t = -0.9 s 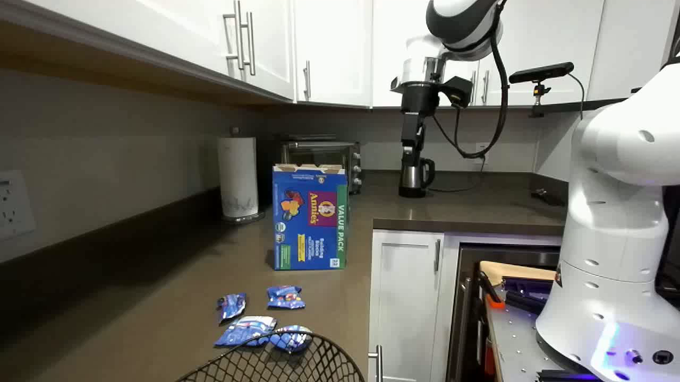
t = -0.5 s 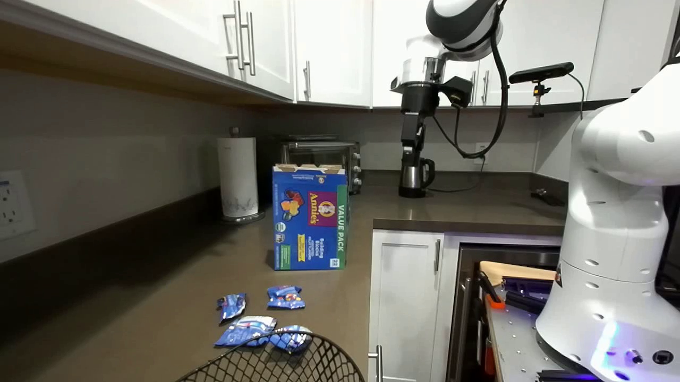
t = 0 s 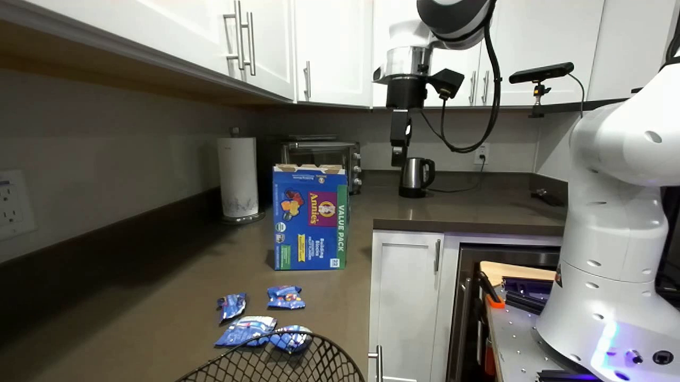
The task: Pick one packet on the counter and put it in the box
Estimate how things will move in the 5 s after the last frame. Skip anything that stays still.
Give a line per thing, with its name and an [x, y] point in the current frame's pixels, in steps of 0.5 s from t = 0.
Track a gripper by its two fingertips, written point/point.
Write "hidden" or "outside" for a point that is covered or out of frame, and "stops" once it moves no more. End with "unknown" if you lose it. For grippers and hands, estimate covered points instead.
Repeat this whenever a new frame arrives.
gripper: [401, 164]/[397, 167] [370, 163]/[370, 172] [335, 188]/[338, 205] [300, 221]/[301, 242] [292, 249]/[296, 273] [291, 236]/[297, 261] [305, 199]/[312, 224] [307, 192]/[315, 217] [304, 210]/[318, 238] [301, 249]/[313, 276] [291, 263]/[301, 291]

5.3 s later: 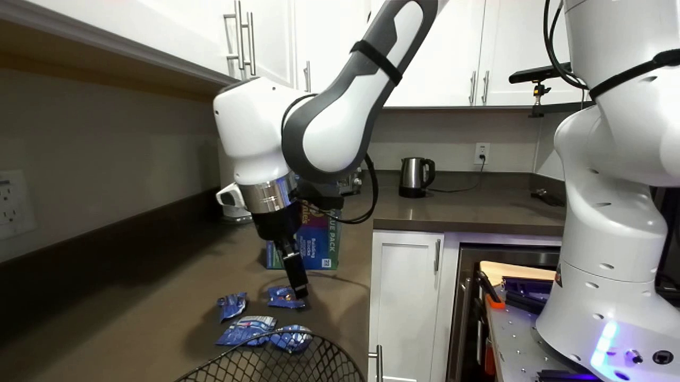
small blue snack packet: [285, 297] [285, 297] [283, 299] [281, 304] [288, 279] [302, 219] [314, 166] [316, 141] [316, 133] hidden hidden
gripper: [291, 266]/[301, 295] [285, 282]/[295, 310] [286, 295]/[291, 309] [285, 302]/[287, 308] [294, 278]/[296, 283] [307, 212]/[308, 216] [320, 169]/[321, 172] [323, 142]/[322, 144] [318, 138]/[317, 139] [313, 152]/[312, 154] [308, 162]/[306, 165]

